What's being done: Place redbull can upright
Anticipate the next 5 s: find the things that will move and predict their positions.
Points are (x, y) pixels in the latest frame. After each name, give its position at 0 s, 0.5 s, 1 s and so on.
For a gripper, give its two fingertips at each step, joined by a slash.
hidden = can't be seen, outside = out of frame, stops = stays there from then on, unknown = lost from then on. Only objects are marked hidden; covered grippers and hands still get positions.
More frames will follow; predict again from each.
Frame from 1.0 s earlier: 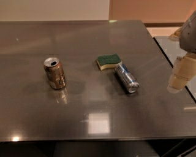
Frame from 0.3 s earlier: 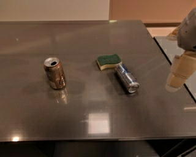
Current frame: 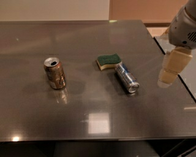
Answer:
robot gripper: (163, 85)/(161, 37) (144, 78)/(155, 40) (132, 73)/(154, 43) (123, 68)/(156, 48) (118, 67)/(156, 53) (117, 67)/(158, 58) (115, 68)/(156, 61) (112, 70)/(151, 61) (109, 71)/(146, 62) (107, 73)/(144, 63) (109, 75)/(138, 66)

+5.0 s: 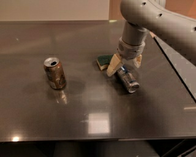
silver and blue Red Bull can: (126, 78) (129, 77) (131, 75) (131, 70) (127, 67) (124, 65) (120, 63) (118, 63) (119, 66) (120, 68) (120, 69)
robot gripper: (109, 75)/(138, 66) (116, 74)/(133, 68) (119, 71)/(133, 65) (118, 64)/(130, 58) (115, 59)/(124, 54) (113, 58)/(123, 51) (111, 56)/(122, 48) (111, 57)/(121, 47) (112, 62)/(122, 51) (114, 64)/(124, 54) (115, 65)/(125, 55)

